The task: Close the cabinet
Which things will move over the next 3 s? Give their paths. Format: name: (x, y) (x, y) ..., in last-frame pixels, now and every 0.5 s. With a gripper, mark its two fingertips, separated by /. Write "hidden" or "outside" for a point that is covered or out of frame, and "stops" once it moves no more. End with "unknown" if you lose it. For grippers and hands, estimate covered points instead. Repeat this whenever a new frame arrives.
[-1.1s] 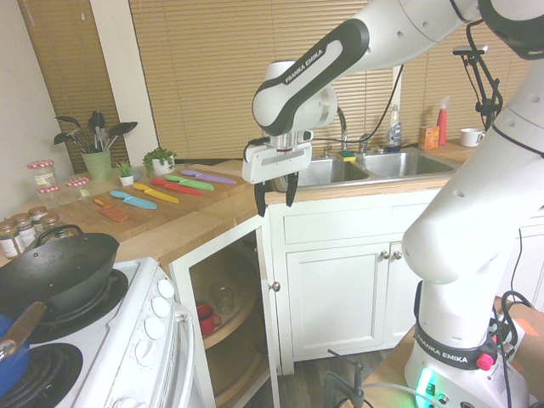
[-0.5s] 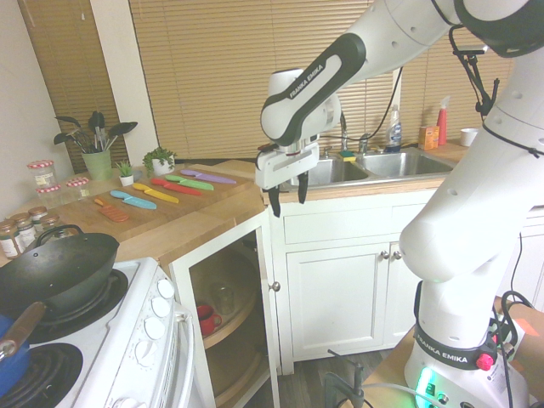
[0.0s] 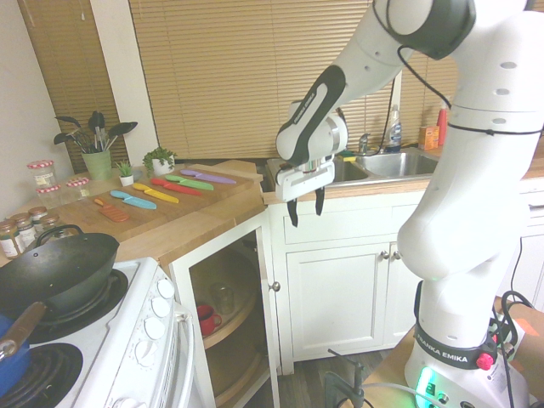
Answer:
robot gripper: (296, 226)/(319, 214) (286, 259)/(309, 250) (282, 265)/(303, 255) (281, 265)/(297, 257) (285, 265)/(293, 260) (281, 268)/(285, 266) (274, 274)/(277, 271)

